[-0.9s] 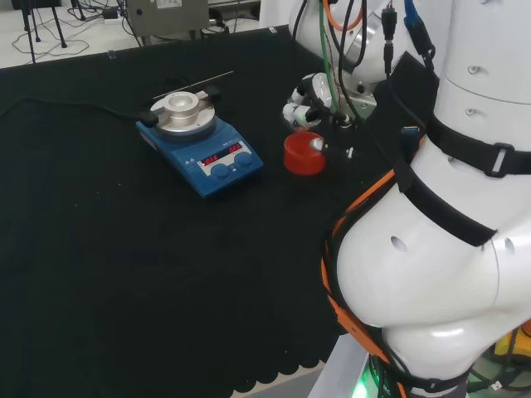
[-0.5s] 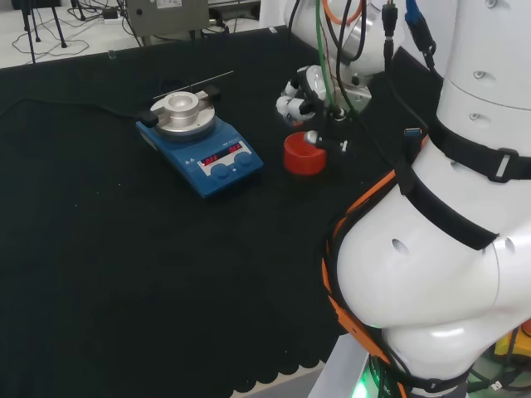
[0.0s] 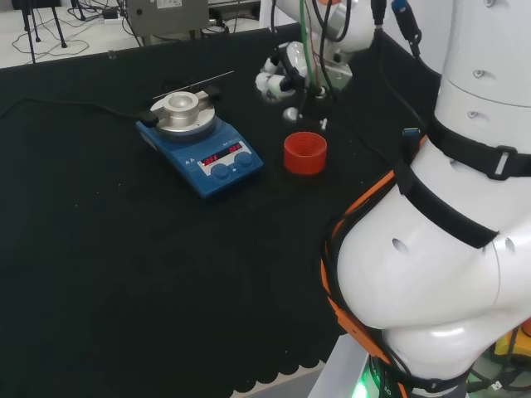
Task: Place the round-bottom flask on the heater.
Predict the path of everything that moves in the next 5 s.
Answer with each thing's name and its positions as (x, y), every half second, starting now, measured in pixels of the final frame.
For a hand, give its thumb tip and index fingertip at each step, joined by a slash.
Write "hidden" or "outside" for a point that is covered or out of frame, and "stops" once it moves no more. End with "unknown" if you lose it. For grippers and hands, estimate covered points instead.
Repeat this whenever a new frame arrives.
clear round-bottom flask: (271, 88) (239, 69) (208, 67) (185, 71) (181, 79) (180, 85) (181, 89) (180, 94) stops
white and black robot hand: (268, 70)/(261, 82) (236, 51)/(228, 63) (204, 48)/(197, 61) (181, 51)/(174, 64) (177, 59)/(171, 71) (175, 64)/(170, 77) (177, 68)/(172, 80) (177, 73)/(171, 85) (178, 74)/(172, 86) (178, 72)/(171, 86) (177, 65)/(165, 84)

